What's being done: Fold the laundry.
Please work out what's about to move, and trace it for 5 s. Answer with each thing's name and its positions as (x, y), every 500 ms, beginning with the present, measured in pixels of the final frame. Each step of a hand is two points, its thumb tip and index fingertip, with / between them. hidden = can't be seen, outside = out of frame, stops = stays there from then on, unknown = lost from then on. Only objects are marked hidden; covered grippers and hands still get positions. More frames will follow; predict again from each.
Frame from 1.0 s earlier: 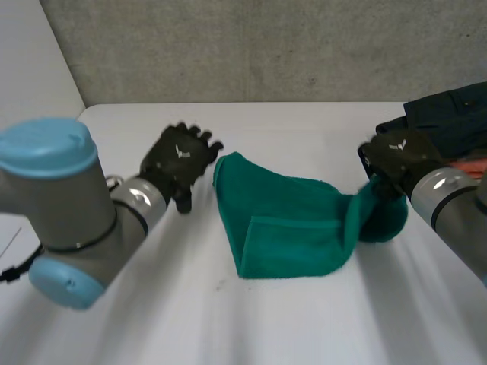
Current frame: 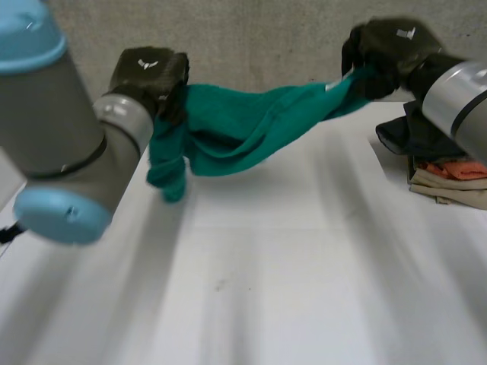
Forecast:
green towel: (243, 129) (240, 215) (227, 206) (210, 173) (194, 141) (175, 141) (199, 167) (223, 194) (247, 221) (246, 167) (245, 114)
left robot hand: (176, 122)/(183, 99) (186, 200)/(201, 134) (168, 160)/(182, 104) (142, 90)/(154, 57) (116, 20)/(126, 11) (118, 29)/(134, 21) (123, 85)/(140, 63) (129, 141)/(147, 104) (134, 197)/(153, 146) outside outside
right robot hand: (365, 92)/(345, 73) (364, 188)/(344, 129) (361, 163)/(346, 108) (357, 109)/(348, 67) (353, 55)/(350, 27) (262, 195)/(250, 137) (303, 204)/(283, 150) (344, 213)/(315, 163) (385, 222)/(348, 176) outside outside

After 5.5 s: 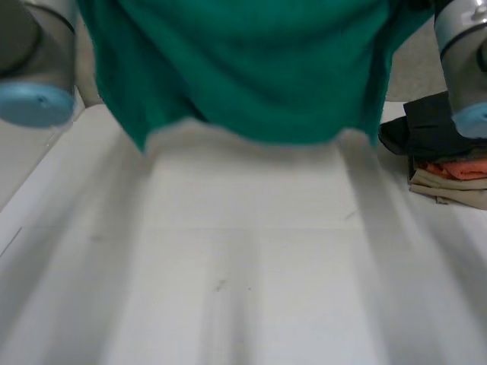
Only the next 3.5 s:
green towel: (243, 61) (243, 113) (243, 166) (241, 197) (235, 149) (233, 134) (235, 169) (236, 191)
left robot hand: outside outside (123, 188)/(130, 170) (105, 219)/(119, 200) (78, 127)/(90, 111) (76, 98)/(85, 81) (90, 176)/(101, 152) (99, 223)/(111, 195)
right robot hand: outside outside (373, 216)/(361, 184) (387, 226)/(371, 201) (410, 132)/(394, 110) (407, 106)/(393, 84) (388, 176)/(374, 153) (376, 218)/(363, 195)

